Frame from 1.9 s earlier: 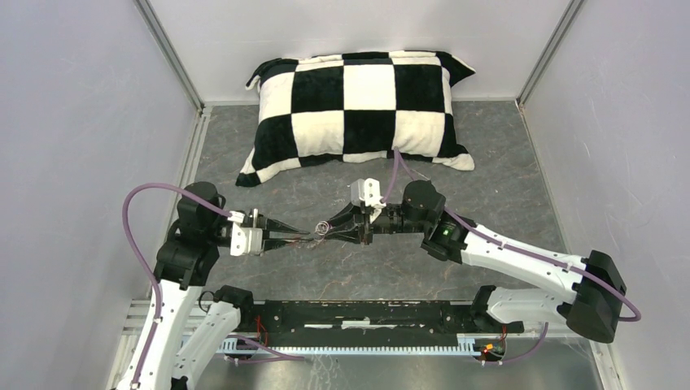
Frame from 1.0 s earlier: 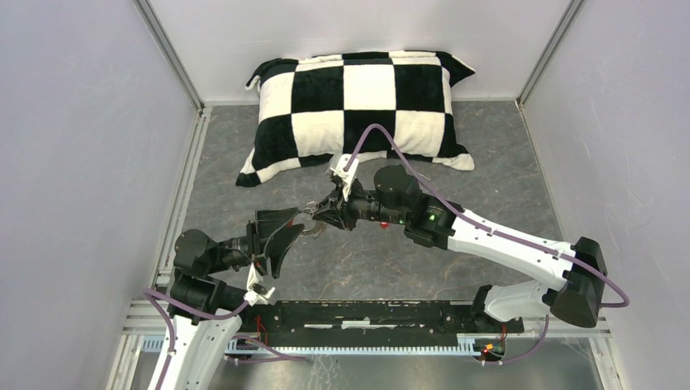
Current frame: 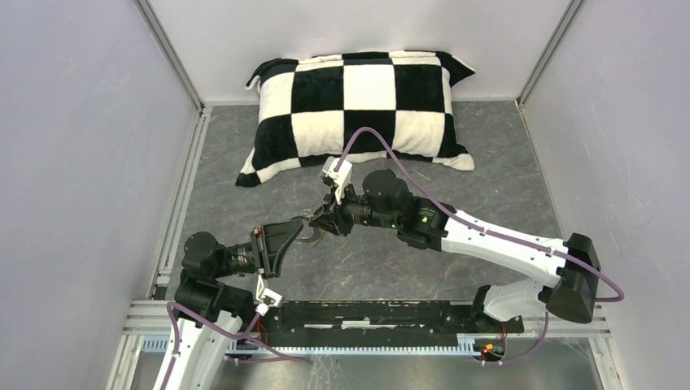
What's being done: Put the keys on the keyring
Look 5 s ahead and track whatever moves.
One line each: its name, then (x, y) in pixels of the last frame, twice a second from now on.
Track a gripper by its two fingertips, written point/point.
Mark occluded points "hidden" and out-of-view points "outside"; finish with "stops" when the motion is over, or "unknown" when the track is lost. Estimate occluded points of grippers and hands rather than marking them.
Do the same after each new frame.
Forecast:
robot's left gripper: (302, 221)/(303, 224) (303, 223)/(304, 224) (304, 224)/(304, 224) (304, 228)/(305, 233) (300, 215)/(303, 225) (302, 213)/(304, 223) (304, 218)/(304, 222) (303, 220)/(303, 220) (302, 210)/(304, 221) stops

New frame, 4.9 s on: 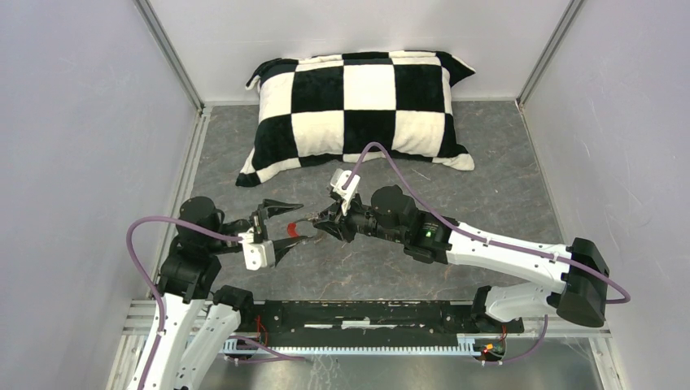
metal keyring with keys and red tag: (305, 228) (305, 228) (306, 228) (306, 228) (308, 222) (307, 223) (307, 227) (309, 238) (311, 250) (312, 255) (311, 256)
robot's left gripper: (303, 206)/(307, 235) (305, 210)/(307, 242) (305, 210)/(307, 227) (307, 215)/(307, 225) (306, 214)/(306, 215) (307, 212)/(307, 212) (307, 210)/(307, 210) (311, 237)/(311, 237) (308, 253)/(308, 253) stops
robot's right gripper: (316, 220)/(318, 216) (316, 220)/(318, 215) (315, 220)/(318, 215) (315, 220)/(318, 216) (314, 219)/(316, 214) (315, 219)/(317, 214) (317, 218)/(320, 213) (333, 231)/(336, 204) (326, 249)/(317, 227) (317, 256)/(309, 239) (311, 250)/(308, 243)

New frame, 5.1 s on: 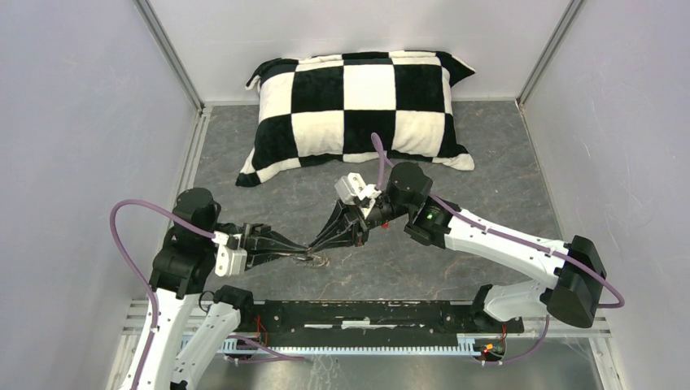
robot's left gripper: (308, 251)/(308, 251) (308, 237)/(305, 266) (307, 244)/(306, 253) (307, 242)/(306, 261) (308, 247)/(307, 252) (308, 251)/(307, 254) (306, 252)/(306, 252) (303, 252)/(303, 252) (304, 252)/(304, 252) (303, 254)/(303, 254) (302, 245)/(302, 245)
robot's right gripper: (310, 247)/(310, 247) (316, 243)/(316, 243) (315, 249)/(315, 249) (315, 246)/(315, 246) (310, 252)/(310, 252) (307, 254)/(307, 254) (308, 259)/(309, 246) (319, 258)/(319, 240) (312, 258)/(311, 245) (310, 258)/(309, 249) (315, 252)/(315, 241)

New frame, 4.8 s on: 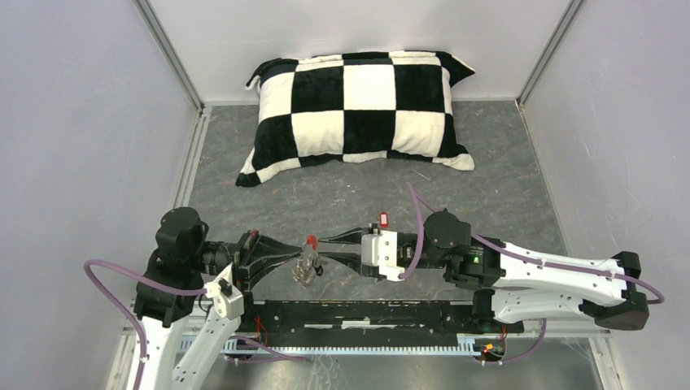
metal keyring with keys and red tag: (308, 262) (309, 241) (307, 248) (306, 249) (310, 254) (307, 257) (306, 259) (311, 258) stops
robot's left gripper: (302, 251)/(302, 251) (303, 234)/(303, 234) (302, 231)/(302, 231) (301, 232)/(301, 234) (302, 238)/(302, 241) (303, 241)/(302, 252) (304, 241)/(303, 248) stops
robot's right gripper: (317, 252)/(318, 241) (305, 247)/(305, 233) (298, 239)/(298, 232) (301, 235)/(301, 235) (304, 243)/(304, 243) (304, 245)/(304, 245) (301, 248)/(301, 248) (298, 244)/(298, 244) (316, 250)/(319, 227) (314, 252)/(316, 232) (307, 249)/(307, 241)

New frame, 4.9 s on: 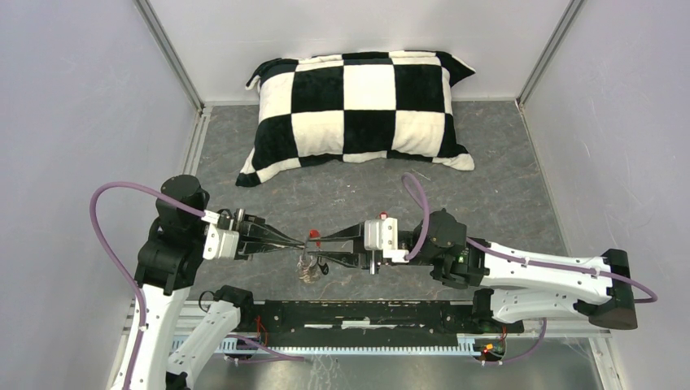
metal keyring with keys and red tag: (313, 259) (314, 258) (315, 255) (310, 253) (316, 258) (313, 258) (310, 262) (307, 264) (311, 260) (314, 251) (318, 245)
robot's left gripper: (304, 245)/(304, 245) (304, 244)/(304, 247) (305, 235)/(304, 240) (307, 234)/(307, 246) (305, 240)/(305, 249) (305, 243)/(305, 243) (304, 252)/(304, 252) (302, 253)/(302, 253) (302, 249)/(302, 249) (306, 242)/(306, 242) (310, 233)/(310, 233)
robot's right gripper: (308, 249)/(308, 239) (304, 241)/(304, 241) (313, 241)/(313, 241) (311, 239)/(311, 239) (310, 240)/(310, 240) (308, 242)/(308, 241) (336, 245)/(339, 224) (335, 236)/(340, 217) (340, 233)/(351, 208) (335, 233)/(342, 211) (346, 212)/(367, 180)

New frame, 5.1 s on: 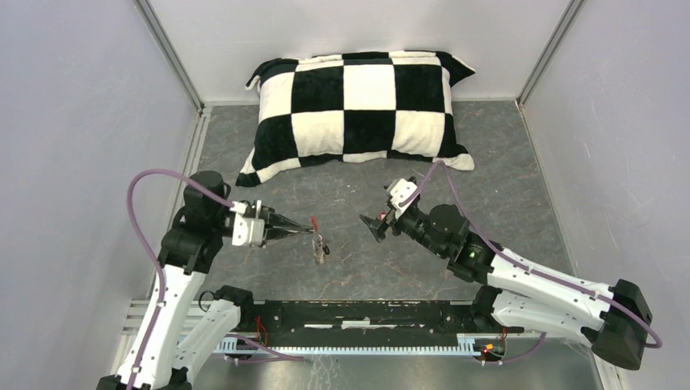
robot's left gripper: (312, 230)/(312, 230) (316, 216)/(316, 216) (315, 220)/(315, 220) (313, 228)/(313, 228) (313, 228)/(313, 228) (313, 226)/(313, 226) (313, 216)/(313, 226) (314, 215)/(314, 230) (316, 220)/(315, 228) (316, 225)/(316, 225) (316, 226)/(316, 226)
robot's right gripper: (360, 215)/(382, 188) (339, 215)/(350, 183) (323, 225)/(325, 196) (319, 229)/(318, 213) (317, 227)/(316, 217) (316, 222)/(316, 222) (324, 222)/(324, 222) (322, 222)/(322, 222) stops

